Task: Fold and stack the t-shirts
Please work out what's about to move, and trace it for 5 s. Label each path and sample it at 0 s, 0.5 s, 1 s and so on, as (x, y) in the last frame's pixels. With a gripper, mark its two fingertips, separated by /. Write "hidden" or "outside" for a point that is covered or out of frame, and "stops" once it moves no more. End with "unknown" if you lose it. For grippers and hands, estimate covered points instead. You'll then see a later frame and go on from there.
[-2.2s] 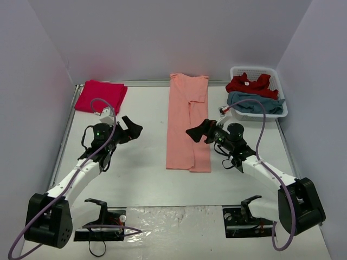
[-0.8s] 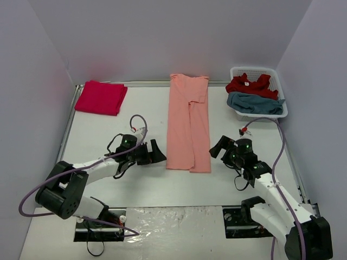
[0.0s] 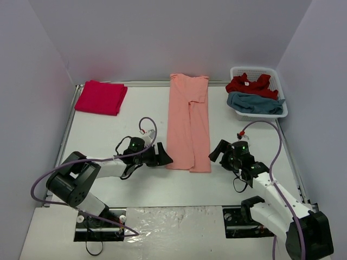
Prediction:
robot's left gripper: (164, 161)/(172, 161) (166, 165)/(173, 165) (169, 166)/(174, 166) (169, 166)/(170, 166) (170, 166)/(171, 166) (171, 167)/(171, 167) (171, 167)/(171, 167) (171, 167)/(171, 167) (171, 167)/(171, 167) (171, 168)/(171, 168) (169, 173)/(169, 173)
robot's right gripper: (210, 157)/(224, 163) (209, 157)/(223, 164) (209, 159)/(223, 165) (209, 159)/(222, 165) (209, 160)/(218, 165) (210, 167)/(216, 170) (208, 165)/(213, 168) (207, 166)/(211, 168) (209, 170)/(210, 170) (210, 172)/(210, 172) (210, 176)/(210, 176)

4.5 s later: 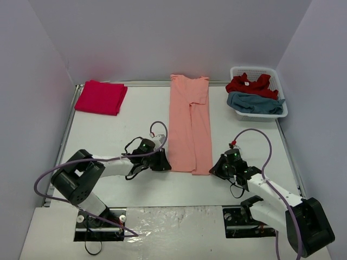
salmon pink t-shirt: (190, 125) (188, 130) (187, 136) (184, 140) (182, 140) (182, 138) (182, 134) (182, 131) (183, 128) stops
robot's left gripper: (170, 168)/(170, 168) (170, 174)/(170, 174) (164, 185)/(164, 185) (160, 190)/(160, 190) (156, 185)/(156, 185) (156, 181)/(156, 181) (156, 173)/(156, 173) (155, 166)/(155, 166) (156, 162)/(156, 162) (158, 157)/(158, 157) (159, 149)/(159, 149)
robot's right gripper: (210, 172)/(210, 172) (210, 177)/(210, 177) (209, 183)/(209, 183) (207, 187)/(207, 187) (202, 185)/(202, 185) (201, 179)/(201, 179) (201, 174)/(201, 174) (202, 169)/(202, 169) (203, 161)/(203, 161) (203, 156)/(203, 156) (204, 150)/(204, 150)

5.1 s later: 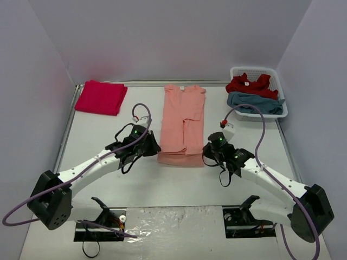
salmon pink t-shirt: (183, 126) (183, 126) (183, 124) (183, 122) (183, 122) (183, 122) stops
robot's left gripper: (159, 148)/(159, 148) (161, 143)/(161, 143) (164, 138)/(164, 138) (164, 133)/(164, 133) (165, 129)/(165, 129) (166, 126)/(166, 126) (167, 125)/(167, 125) (167, 125)/(167, 125) (167, 124)/(170, 124) (164, 116)/(169, 115) (163, 117)/(168, 116)
robot's right gripper: (204, 149)/(204, 149) (204, 144)/(204, 144) (205, 139)/(205, 139) (204, 132)/(204, 132) (204, 129)/(204, 129) (203, 126)/(203, 126) (204, 125)/(204, 125) (203, 123)/(203, 123) (201, 121)/(205, 122) (199, 115)/(203, 117) (200, 114)/(204, 115)

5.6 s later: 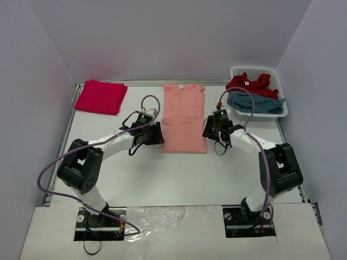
salmon pink t-shirt: (184, 119) (184, 119) (184, 119) (184, 119) (184, 119) (184, 119) (184, 119) (184, 120) (184, 122) (182, 127) (181, 133)
robot's left gripper: (159, 142)/(163, 142) (158, 150)/(163, 150) (159, 149)/(164, 149) (160, 150)/(164, 150) (160, 150)/(165, 150) (161, 150)/(165, 150) (162, 150)/(166, 150) (165, 149)/(167, 149) (165, 151)/(165, 151) (166, 157)/(166, 157) (164, 166)/(164, 166)
robot's right gripper: (204, 135)/(209, 136) (205, 149)/(210, 151) (205, 148)/(209, 150) (202, 147)/(206, 149) (201, 148)/(205, 149) (202, 149)/(204, 150) (203, 150)/(203, 150) (203, 150)/(203, 150) (203, 150)/(203, 150) (203, 155)/(203, 155) (202, 165)/(202, 165)

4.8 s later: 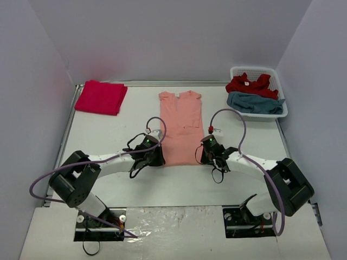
salmon pink t-shirt: (182, 129) (181, 137) (180, 138) (179, 136) (179, 132) (178, 127) (178, 123) (179, 122) (179, 121) (179, 118) (179, 117)
robot's left gripper: (165, 162)/(165, 162) (163, 169)/(163, 169) (160, 168)/(160, 168) (159, 163)/(159, 163) (158, 154)/(158, 154) (155, 144)/(155, 144) (157, 136)/(157, 136) (157, 128)/(157, 128) (159, 121)/(159, 121) (158, 115)/(158, 115) (158, 111)/(158, 111)
robot's right gripper: (203, 160)/(203, 160) (201, 168)/(201, 168) (202, 169)/(202, 169) (201, 160)/(201, 160) (201, 152)/(201, 152) (202, 142)/(202, 142) (203, 133)/(203, 133) (202, 124)/(202, 124) (203, 118)/(203, 118) (201, 111)/(201, 111) (200, 104)/(200, 104)

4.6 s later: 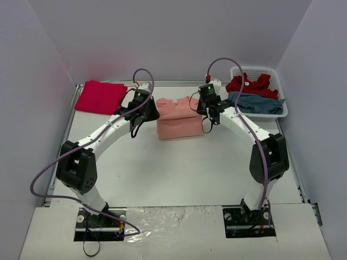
robot's left gripper: (158, 115)/(158, 115) (158, 110)/(158, 110) (158, 109)/(158, 109) (156, 105)/(163, 103) (154, 106)/(162, 104) (154, 107)/(162, 106) (153, 109)/(160, 108) (156, 109)/(159, 108) stops
robot's right gripper: (201, 109)/(201, 109) (200, 104)/(200, 104) (197, 101)/(197, 101) (196, 96)/(201, 98) (196, 100)/(201, 101) (194, 94)/(199, 95) (194, 97)/(198, 98) (193, 96)/(197, 97) (193, 99)/(196, 100) (195, 101)/(199, 102) (195, 98)/(200, 99)

